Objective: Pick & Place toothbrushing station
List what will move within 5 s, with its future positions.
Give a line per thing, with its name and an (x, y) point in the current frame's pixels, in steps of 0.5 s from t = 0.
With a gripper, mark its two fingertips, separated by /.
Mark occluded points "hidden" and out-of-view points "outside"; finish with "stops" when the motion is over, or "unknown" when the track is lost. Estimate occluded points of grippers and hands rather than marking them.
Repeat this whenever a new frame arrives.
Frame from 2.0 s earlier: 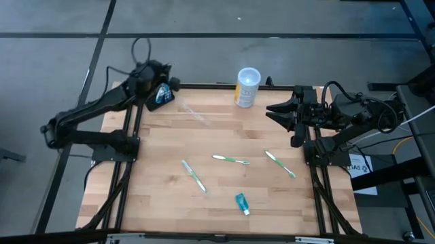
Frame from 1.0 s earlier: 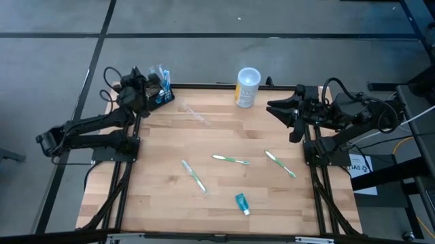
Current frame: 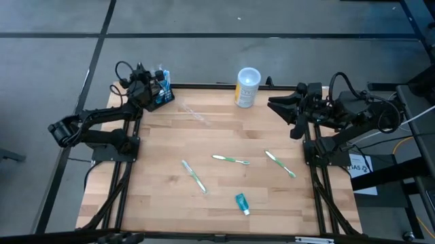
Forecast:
green toothbrush in clear wrapper: (194, 177) (194, 177) (194, 177) (194, 177) (194, 177) (194, 177) (194, 177) (200, 160) hidden hidden hidden
robot's left gripper: (139, 63)/(140, 63) (143, 68)/(147, 67) (169, 70)/(175, 74) (184, 137)/(185, 140) (167, 170)/(171, 171) (180, 166)/(184, 165) (183, 164)/(186, 163) (189, 152)/(189, 152) (170, 104)/(170, 104) (132, 72)/(132, 72) (129, 69)/(129, 69)
robot's right gripper: (267, 104)/(268, 100) (268, 104)/(269, 99) (267, 105)/(268, 100) (268, 104)/(269, 99) (269, 108)/(270, 102) (271, 113)/(271, 107) (273, 117)/(273, 111) (275, 116)/(276, 110) (275, 114)/(276, 108) stops

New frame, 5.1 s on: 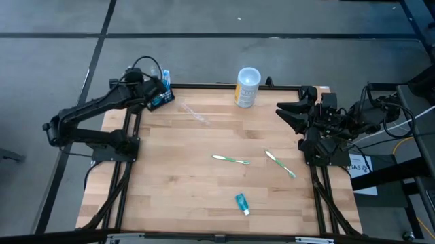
robot's left gripper: (131, 71)/(131, 71) (133, 77)/(133, 77) (134, 79)/(134, 79) (141, 86)/(144, 86) (164, 93)/(171, 95) (207, 135)/(208, 141) (234, 148)/(233, 154) (241, 156)/(240, 161) (242, 158)/(241, 164) (242, 159)/(241, 164) (229, 157)/(228, 160)

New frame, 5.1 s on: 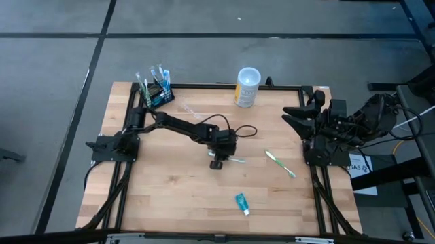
green and white toothbrush: (226, 157) (209, 154) (204, 152) (204, 147) (200, 138) (184, 114) hidden (146, 83) (145, 80) (145, 83) (145, 87)
robot's left gripper: (225, 158)/(224, 160) (212, 152)/(211, 155) (221, 148)/(220, 154) (221, 147)/(221, 152) (223, 146)/(223, 146) (220, 103)/(220, 103) (163, 70)/(163, 70) (148, 68)/(148, 68) (140, 63)/(140, 63) (143, 67)/(143, 67) (143, 77)/(144, 77)
robot's right gripper: (283, 117)/(283, 110) (284, 119)/(285, 112) (285, 118)/(286, 111) (285, 117)/(286, 110) (285, 115)/(286, 109) (285, 115)/(287, 108) (286, 113)/(287, 106) (288, 108)/(289, 102) (290, 105)/(291, 99) stops

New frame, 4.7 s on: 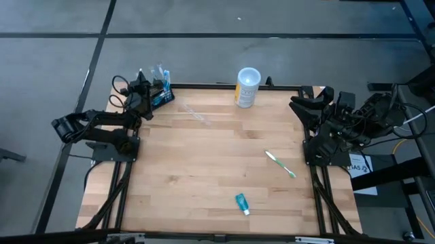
robot's left gripper: (141, 72)/(141, 72) (146, 81)/(147, 81) (165, 79)/(168, 81) (218, 105)/(220, 109) (186, 101)/(187, 102) (160, 74)/(163, 74) (147, 70)/(152, 70) (152, 91)/(154, 91) (184, 89)/(184, 89) (226, 123)/(226, 124) (218, 109)/(218, 112)
robot's right gripper: (290, 103)/(291, 98) (289, 104)/(291, 99) (286, 108)/(288, 102) (285, 109)/(287, 103) (278, 117)/(280, 111) (284, 113)/(285, 106) (288, 108)/(290, 101) (287, 109)/(289, 102) (288, 107)/(290, 100) (289, 110)/(290, 104) (300, 167)/(303, 163)

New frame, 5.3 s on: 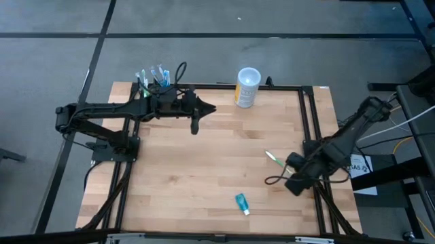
green and white toothbrush: (280, 164) (280, 164) (280, 164) (280, 164) (280, 164) (280, 164) (277, 164) (273, 163) (249, 127) (239, 111) (237, 113)
robot's left gripper: (216, 107)/(216, 109) (215, 113)/(215, 115) (213, 112)/(213, 115) (213, 115)/(213, 117) (213, 115)/(213, 118) (213, 118)/(212, 121) (212, 120)/(211, 123) (206, 114)/(206, 117) (178, 106)/(179, 108) (185, 110)/(182, 114) (203, 128)/(197, 131)
robot's right gripper: (293, 184)/(296, 181) (292, 177)/(295, 174) (280, 168)/(283, 166) (279, 167)/(282, 164) (271, 158)/(275, 155) (270, 152)/(274, 150) (268, 158)/(271, 155) (263, 153)/(263, 153) (247, 107)/(248, 106) (243, 99)/(243, 99) (247, 100)/(246, 99)

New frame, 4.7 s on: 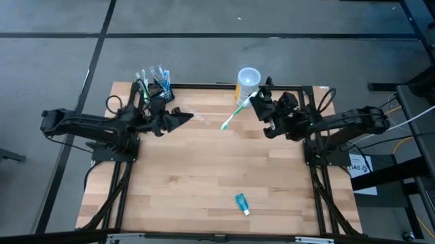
green and white toothbrush: (239, 110) (235, 115) (233, 112) (232, 109) (232, 105) (231, 103) (229, 101) (227, 100) stops
robot's left gripper: (193, 115)/(189, 119) (207, 125)/(201, 129) (210, 127)/(204, 129) (214, 130)/(208, 132) (216, 124)/(213, 125) (217, 121)/(214, 122) (213, 117)/(210, 118) (212, 120)/(209, 121) (212, 117)/(209, 118) stops
robot's right gripper: (249, 97)/(249, 96) (245, 101)/(244, 100) (242, 101)/(242, 100) (241, 95)/(241, 94) (241, 95)/(241, 94) (241, 95)/(241, 94) (233, 94)/(233, 93) (234, 89)/(234, 88) stops

